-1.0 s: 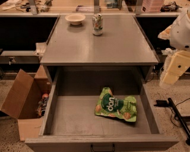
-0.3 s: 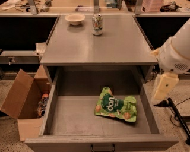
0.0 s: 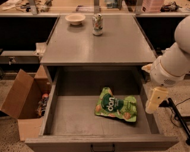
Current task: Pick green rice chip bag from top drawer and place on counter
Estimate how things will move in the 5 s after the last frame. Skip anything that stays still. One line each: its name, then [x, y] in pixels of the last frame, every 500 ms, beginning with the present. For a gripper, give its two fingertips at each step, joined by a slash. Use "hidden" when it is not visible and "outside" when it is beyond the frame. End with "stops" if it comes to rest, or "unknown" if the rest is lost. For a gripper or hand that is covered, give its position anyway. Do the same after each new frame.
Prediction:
green rice chip bag: [116, 106] [116, 106] [116, 106] [116, 106] [116, 106] [117, 102] [123, 88] [131, 70] [134, 64] [131, 51] [126, 38]
robot gripper: [149, 112]/[142, 68] [140, 118]/[134, 79] [134, 120]/[129, 86] [129, 120]/[124, 91] [123, 119]/[120, 96] [123, 110]/[121, 95] [128, 96]/[128, 84] [138, 79]/[139, 66] [141, 73]/[142, 60] [136, 61]/[139, 47] [130, 47]/[134, 35]

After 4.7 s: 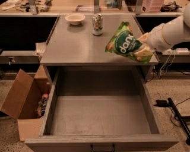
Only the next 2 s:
green rice chip bag: [129, 45] [124, 35] [122, 32] [122, 33] [121, 34]
robot gripper: [134, 54]/[137, 40] [128, 44]/[133, 32] [125, 41]/[131, 30] [123, 41]/[130, 30] [122, 42]/[129, 31]

